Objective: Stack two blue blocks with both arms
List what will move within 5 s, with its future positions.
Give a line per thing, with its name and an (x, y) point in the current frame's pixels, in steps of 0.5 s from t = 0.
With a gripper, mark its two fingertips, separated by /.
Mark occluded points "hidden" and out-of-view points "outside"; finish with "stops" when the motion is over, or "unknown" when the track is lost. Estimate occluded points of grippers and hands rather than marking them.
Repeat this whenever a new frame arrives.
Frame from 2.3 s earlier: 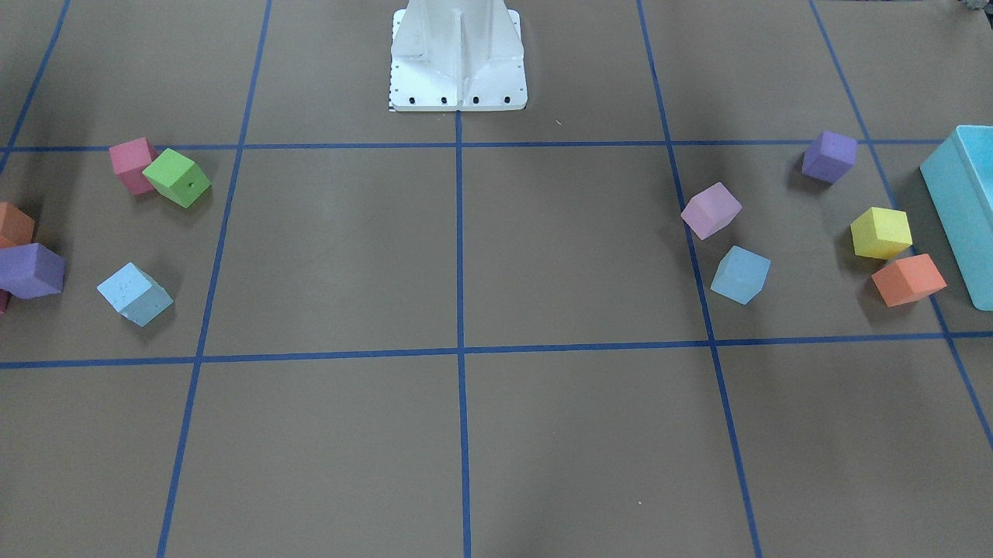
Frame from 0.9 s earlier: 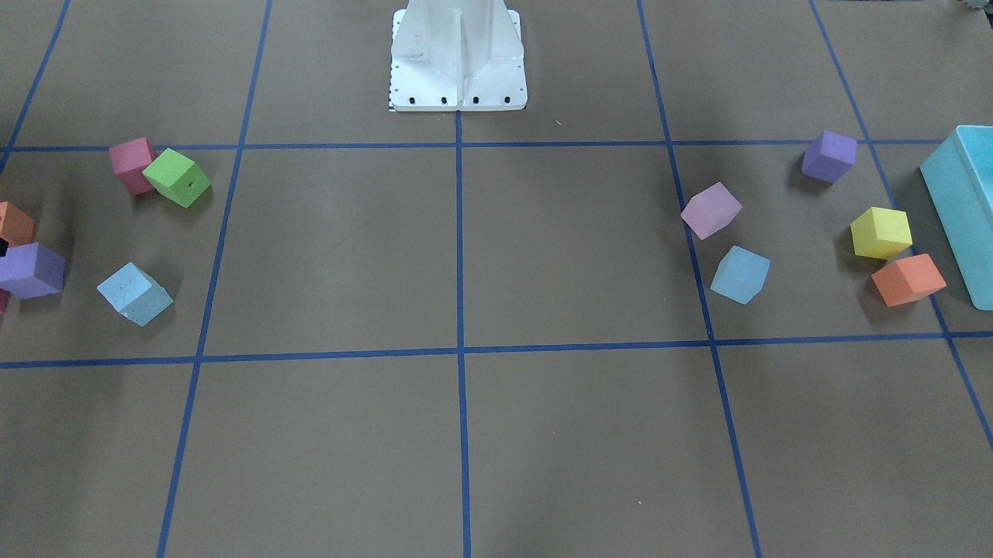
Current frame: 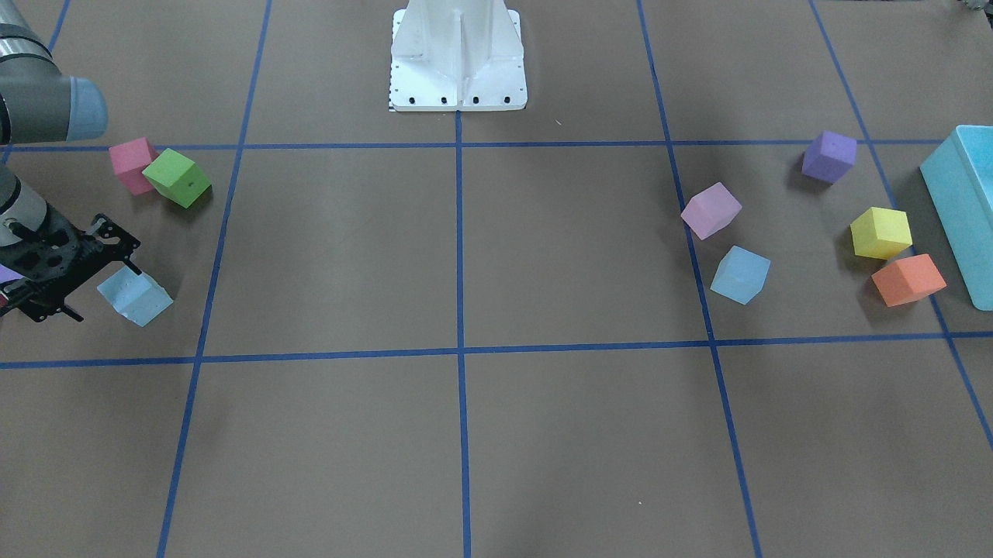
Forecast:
light blue block: (135, 293) (135, 293) (135, 293) (135, 293) (171, 292) (213, 290) (308, 273) (404, 256) (460, 247) stops
robot's right gripper: (137, 275)/(83, 317) (143, 276)/(89, 314) (163, 272)/(111, 309) (166, 274)/(117, 309) (165, 281)/(135, 302) (240, 280)/(207, 296) (387, 261)/(353, 265) (474, 249)/(442, 248) stops

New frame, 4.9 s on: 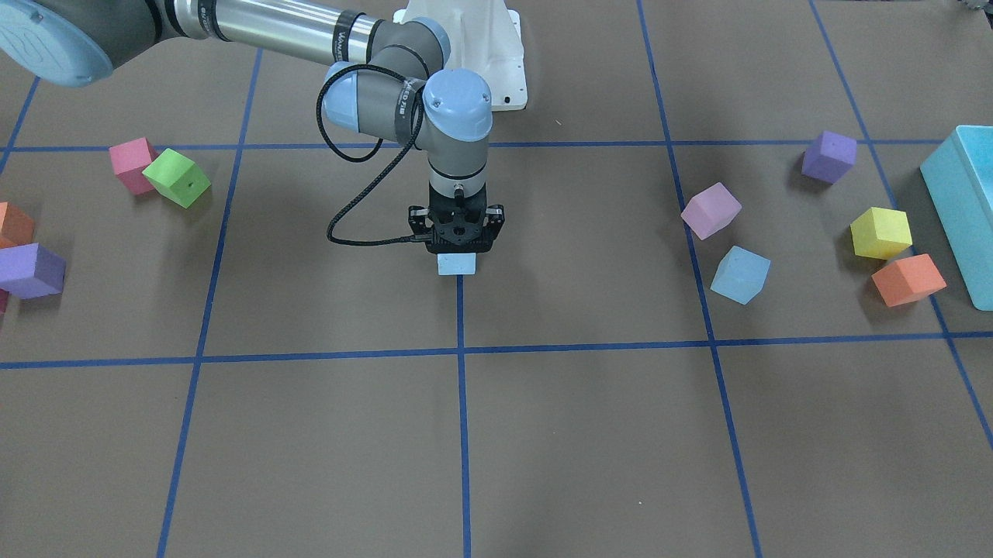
light blue block: (740, 274) (740, 274) (740, 274) (740, 274) (740, 274) (740, 274) (740, 274) (740, 274) (734, 275) (726, 275) (717, 276)
robot's left gripper: outside outside outside outside/(991, 237) (945, 276)/(882, 249) (860, 279)/(801, 253) (806, 278)/(751, 257) (778, 282)/(726, 264) (764, 289)/(713, 271) (752, 293)/(707, 277) (728, 292)/(695, 279)
robot's right gripper: (474, 252)/(440, 253) (492, 247)/(437, 249) (442, 277)/(378, 279) (207, 333)/(129, 346) outside outside outside stops

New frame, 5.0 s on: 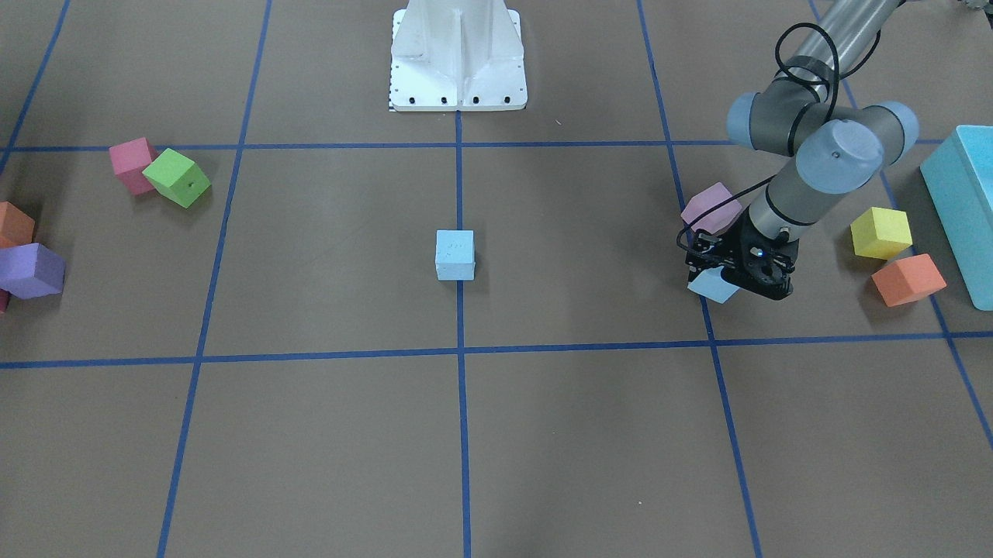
light blue block: (717, 276) (609, 271) (540, 259) (492, 244) (453, 231) stops
robot's left gripper: (726, 293)/(693, 280) (632, 292)/(597, 287) (519, 254)/(481, 255) (474, 242)/(437, 244) (472, 244)/(435, 245) (476, 250)/(440, 251) (478, 250)/(432, 250) (484, 251)/(426, 251) (561, 263)/(499, 257) (732, 282)/(672, 265) (956, 274)/(890, 253)

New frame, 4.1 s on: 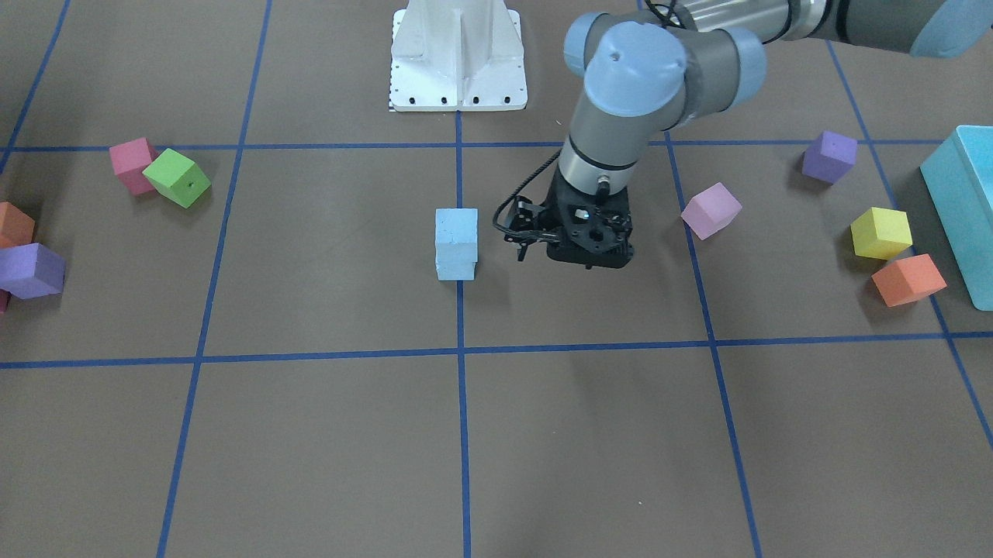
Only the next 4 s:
robot's left gripper: (582, 266)/(521, 258) (763, 283)/(701, 265) (984, 271)/(917, 249) outside outside outside outside stops

